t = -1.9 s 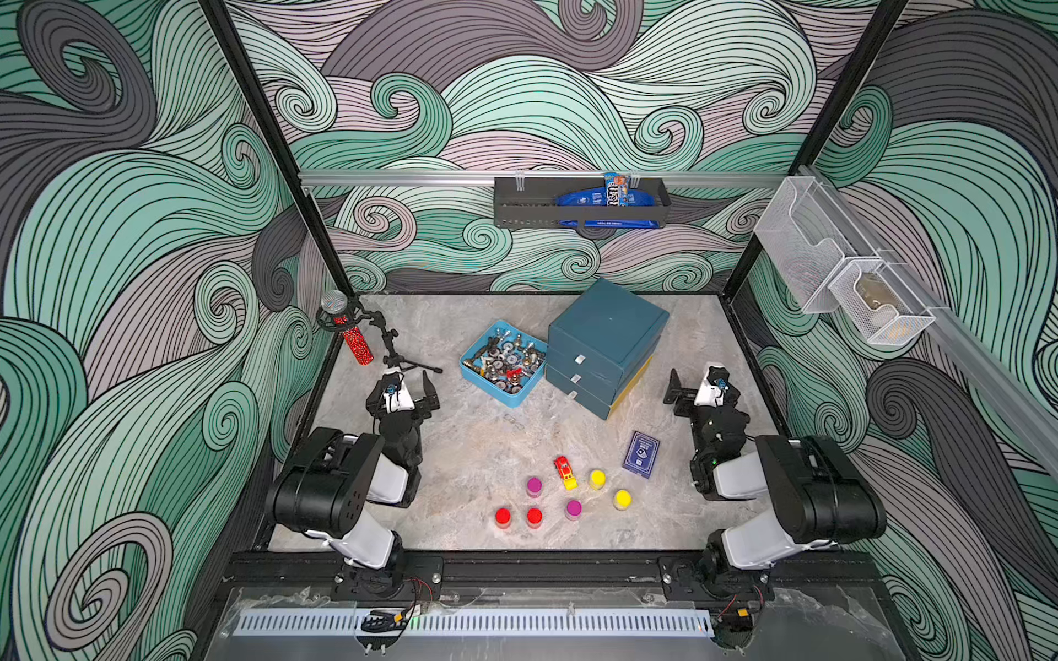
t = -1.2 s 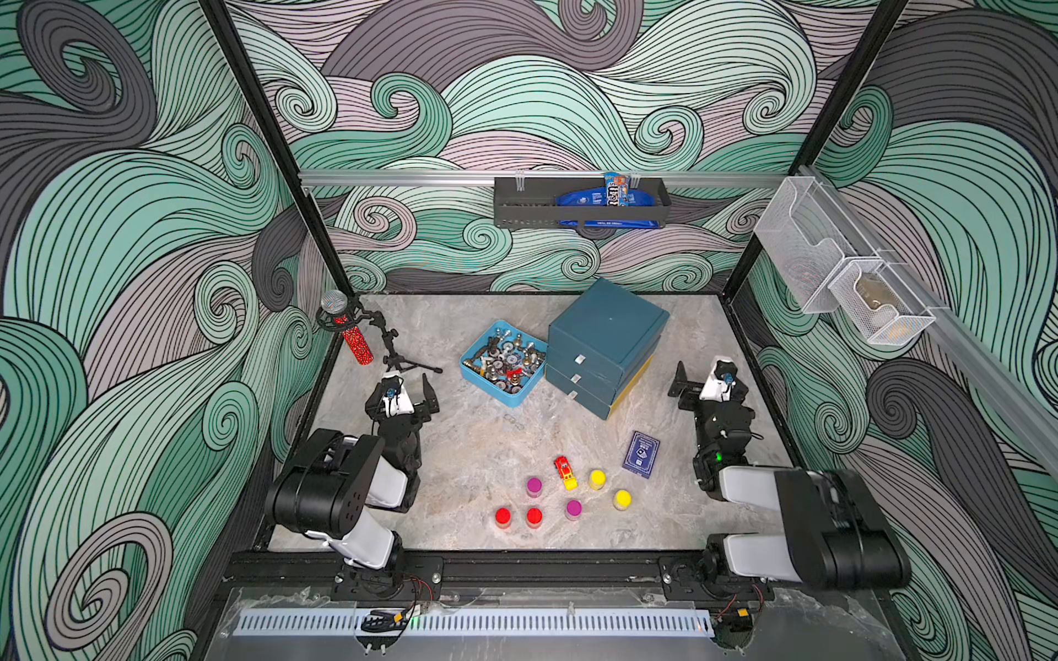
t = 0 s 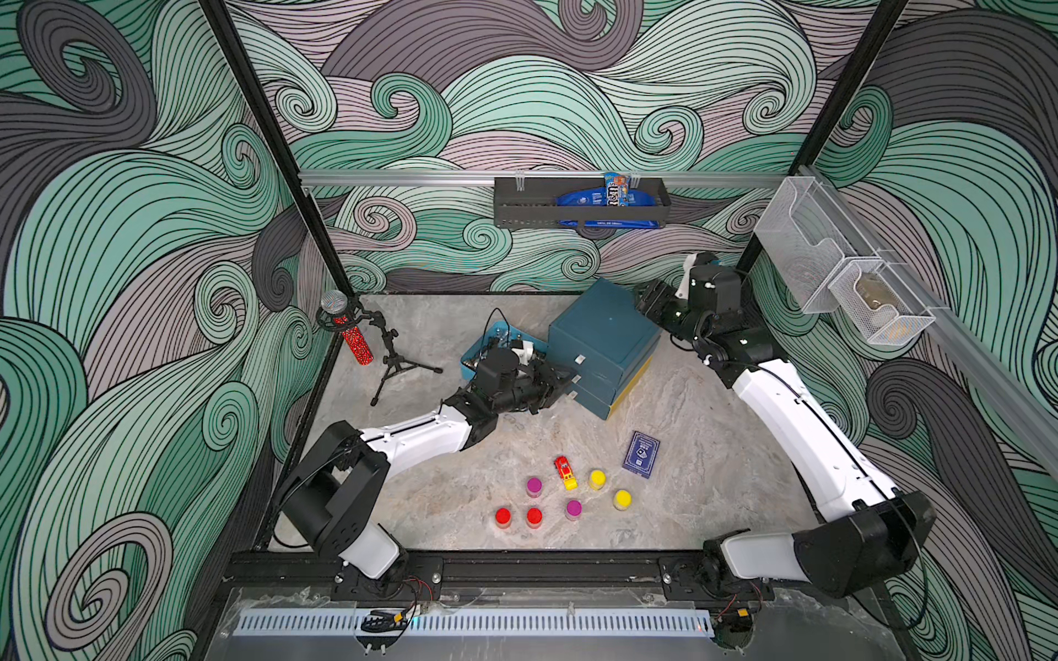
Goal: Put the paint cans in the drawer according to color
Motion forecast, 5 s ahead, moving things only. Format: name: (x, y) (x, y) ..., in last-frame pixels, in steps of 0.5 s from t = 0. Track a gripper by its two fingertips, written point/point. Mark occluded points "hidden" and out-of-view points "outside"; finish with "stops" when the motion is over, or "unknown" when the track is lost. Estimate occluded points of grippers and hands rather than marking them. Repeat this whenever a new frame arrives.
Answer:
teal top drawer: (602, 335) (602, 335) (602, 335) (602, 335) (595, 344) (581, 362) (574, 370) stops
robot's left gripper: (569, 380)/(574, 371) (581, 369)/(585, 359) (576, 368)/(580, 359) (577, 365)/(580, 357) (576, 360)/(577, 358) (554, 387)/(555, 386) (545, 403)/(551, 389) (508, 403)/(518, 387) (497, 396)/(509, 381) (491, 390)/(503, 375) (496, 375)/(511, 365)
robot's right gripper: (637, 288)/(658, 302) (625, 311)/(647, 322) (626, 312)/(648, 323) (624, 313)/(645, 324) (624, 314)/(645, 324) (629, 333)/(651, 341) (621, 400)/(642, 402) (602, 476)/(622, 472) (589, 483)/(611, 478) (594, 479)/(608, 476) (599, 365)/(616, 365)

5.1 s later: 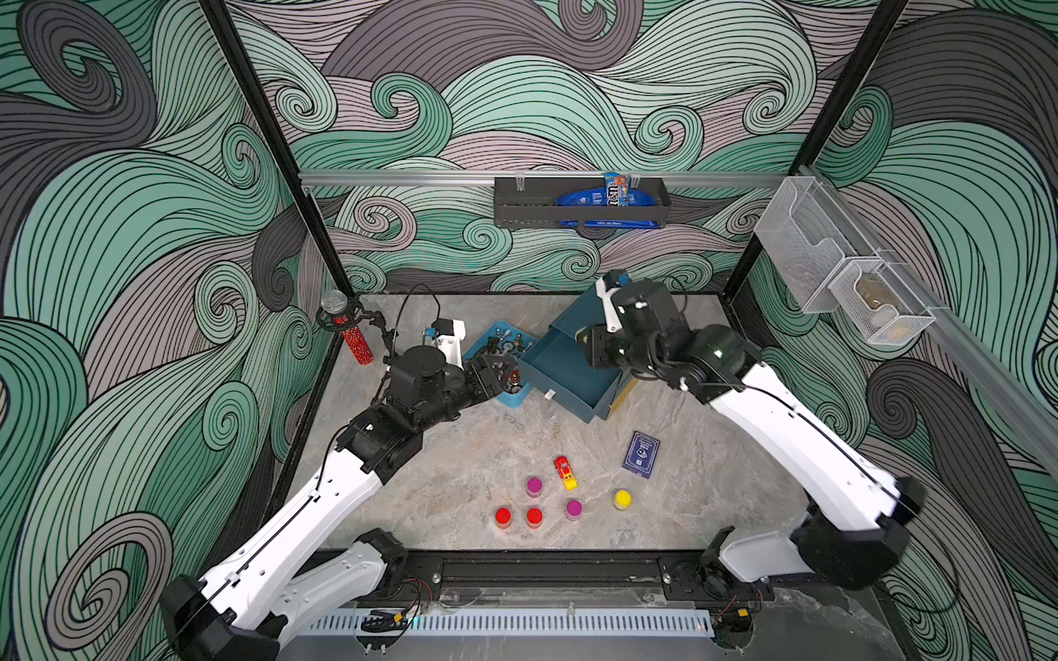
yellow paint can: (622, 499) (622, 499) (622, 499) (622, 499) (622, 499) hidden hidden hidden hidden (570, 373) (570, 373)
robot's left gripper: (498, 368)/(514, 361) (484, 360)/(502, 363) (482, 359)/(501, 363) (482, 356)/(501, 360) (487, 354)/(507, 357) (487, 356)/(507, 358) (489, 361)/(508, 363) (489, 361)/(508, 362) (487, 361)/(507, 362) (511, 391)/(523, 387) (539, 410)/(547, 399)
robot's right gripper: (581, 338)/(597, 337) (548, 358)/(562, 355) (542, 365)/(565, 359) (603, 380)/(637, 378) (615, 500)/(648, 501) (614, 500)/(629, 500) (607, 394)/(622, 395) (570, 368)/(584, 365) (558, 373)/(582, 368) (590, 328)/(616, 326) (623, 348)/(649, 350)

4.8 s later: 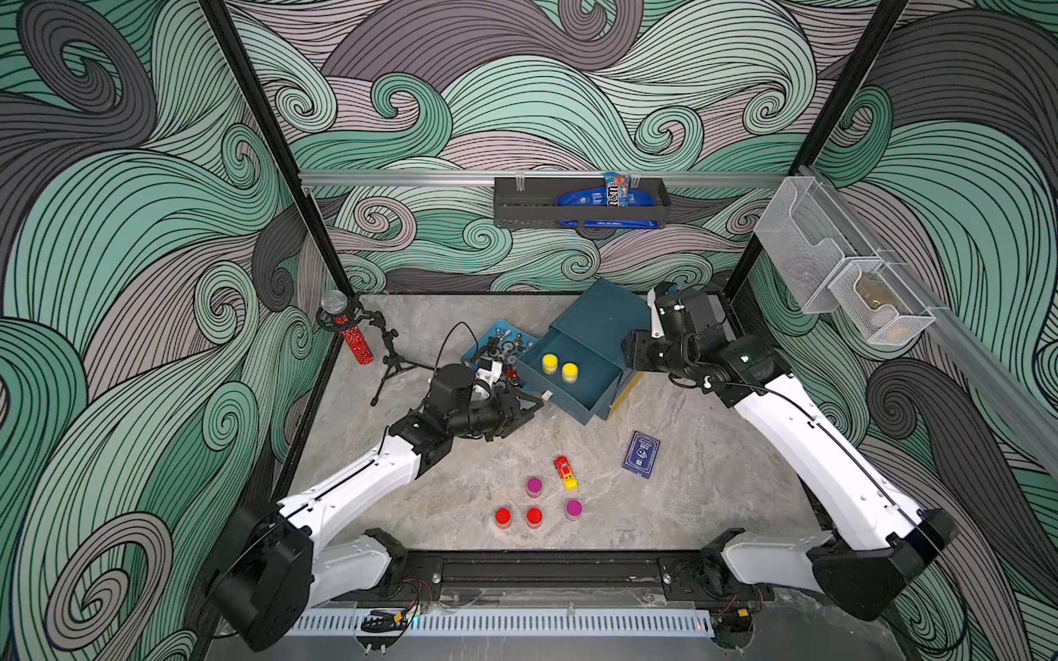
teal top drawer: (572, 372) (572, 372) (585, 358) (595, 345) (602, 335) stops
teal middle drawer: (598, 355) (598, 355) (598, 355) (598, 355) (598, 355) (598, 355) (598, 355) (598, 355) (586, 371) (570, 391) (567, 395)
robot's left gripper: (533, 414)/(542, 404) (546, 403)/(550, 396) (562, 380)/(565, 374) (578, 362)/(583, 355) (575, 367)/(583, 355) (563, 395)/(570, 382) (573, 387)/(577, 377) (578, 381)/(579, 378) (569, 394)/(569, 393) (549, 423)/(550, 422) (544, 430)/(553, 416)
robot's right gripper: (622, 344)/(649, 346) (625, 347)/(651, 350) (623, 346)/(649, 349) (626, 345)/(651, 348) (627, 346)/(652, 349) (623, 354)/(648, 356) (623, 355)/(647, 357) (622, 357)/(647, 360) (623, 374)/(648, 375) (607, 414)/(630, 411) (602, 424)/(625, 419)

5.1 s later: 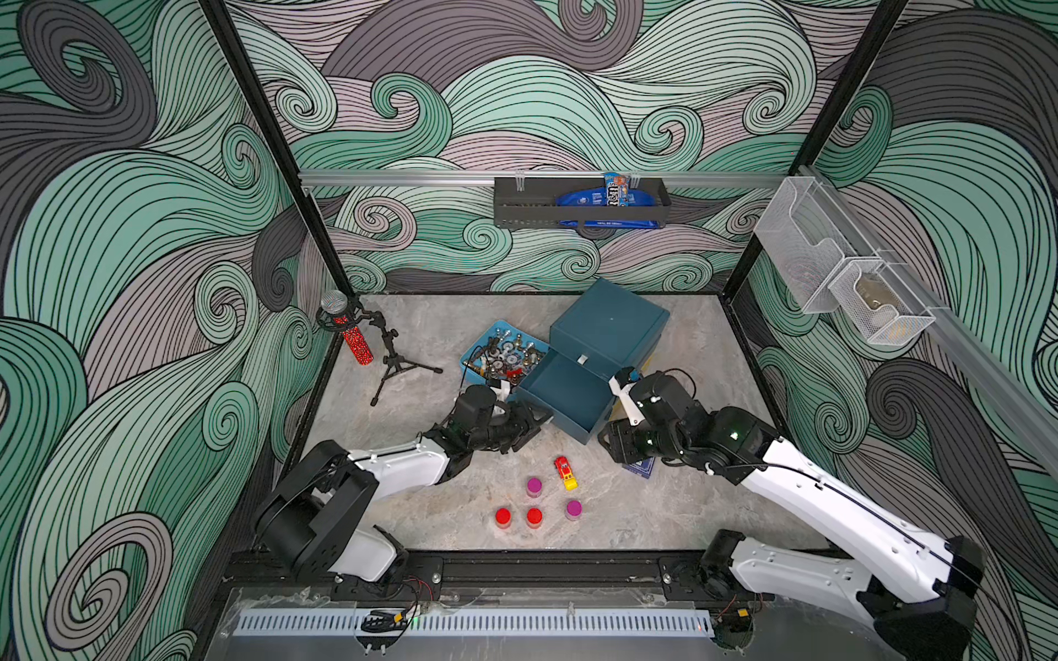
magenta paint can: (534, 486) (534, 486) hidden hidden hidden hidden hidden (544, 383) stops
robot's left gripper: (540, 428)/(551, 414) (504, 430)/(517, 417) (455, 431)/(471, 416) (453, 431)/(469, 416) (459, 418)/(475, 405) (464, 410)/(481, 398) (466, 405)/(482, 394) (465, 402)/(483, 391) stops
robot's right gripper: (598, 439)/(621, 433) (553, 515)/(571, 495) (527, 499)/(544, 481) (528, 493)/(539, 482) (519, 387)/(533, 379) (541, 382)/(553, 376) (538, 384)/(556, 374) (538, 470)/(560, 445) (566, 533)/(589, 508) (569, 515)/(580, 504) (550, 398)/(563, 391)

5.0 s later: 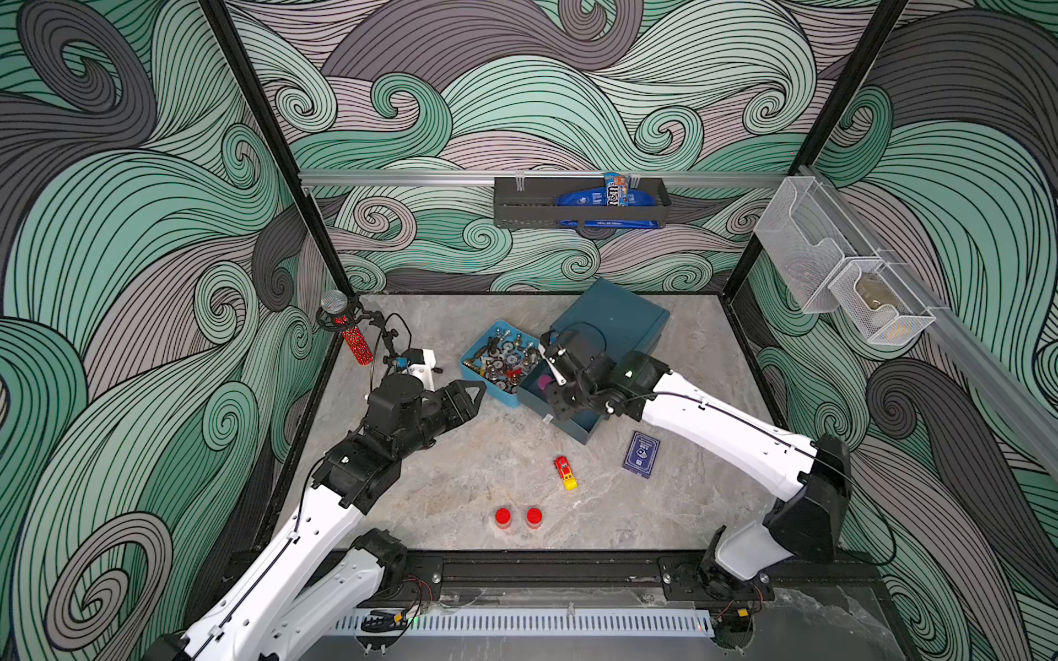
teal middle drawer: (569, 393) (569, 393) (569, 393) (569, 393) (569, 393) (570, 392) (577, 382) (592, 363) (598, 355) stops
robot's left gripper: (466, 395)/(484, 385) (472, 394)/(489, 385) (478, 394)/(495, 385) (516, 438)/(524, 429) (539, 441)/(548, 429) (549, 425)/(553, 420) (558, 408)/(559, 407) (577, 383)/(577, 382) (573, 381)/(579, 374) (567, 409)/(575, 399) (568, 404)/(575, 394)
robot's right gripper: (550, 398)/(563, 391) (564, 399)/(576, 392) (561, 402)/(581, 390) (570, 360)/(587, 353) (574, 384)/(589, 377) (580, 358)/(596, 353) (581, 357)/(597, 352) (580, 355)/(596, 350) (584, 358)/(602, 353) (586, 365)/(604, 360) (591, 367)/(610, 362)

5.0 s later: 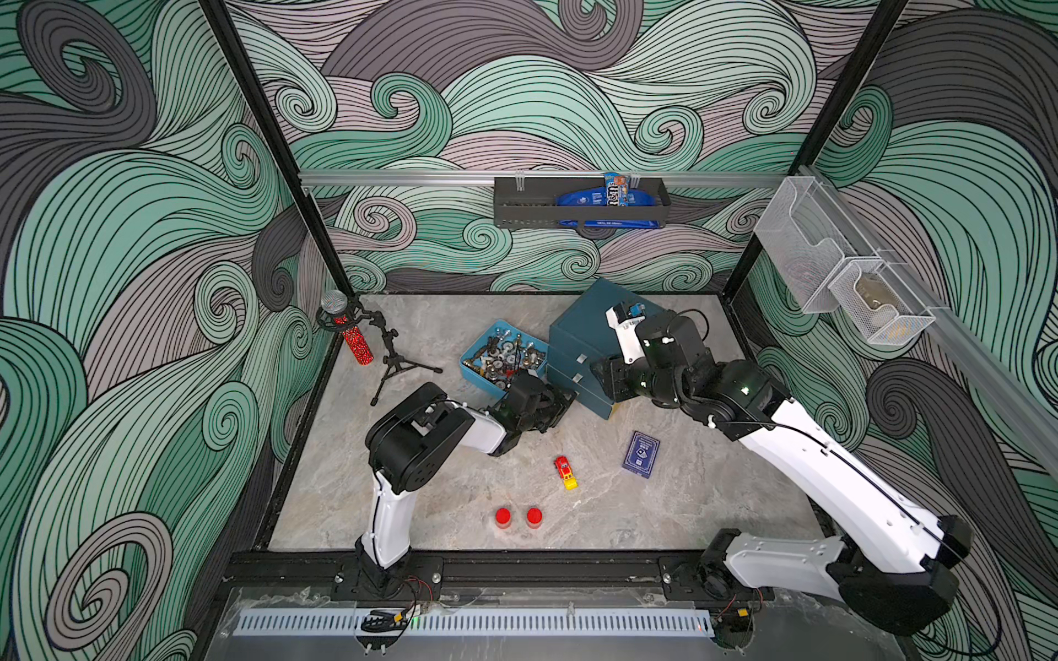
teal bottom drawer: (595, 372) (595, 372) (582, 388) (564, 410) stops
robot's left gripper: (568, 404)/(575, 394) (574, 394)/(575, 392) (558, 411)/(559, 410) (541, 432)/(542, 431) (523, 425)/(534, 411) (455, 420)/(468, 404) (451, 419)/(466, 404) (454, 413)/(470, 400) (457, 393)/(475, 382) (457, 393)/(475, 382) (454, 384)/(473, 373)
robot's right gripper: (591, 367)/(610, 362) (593, 368)/(612, 364) (594, 370)/(612, 366) (595, 376)/(614, 371) (557, 418)/(577, 405) (530, 541)/(547, 508) (531, 529)/(542, 510) (525, 451)/(536, 440) (539, 404)/(550, 396) (533, 406)/(552, 392) (499, 473)/(519, 439)

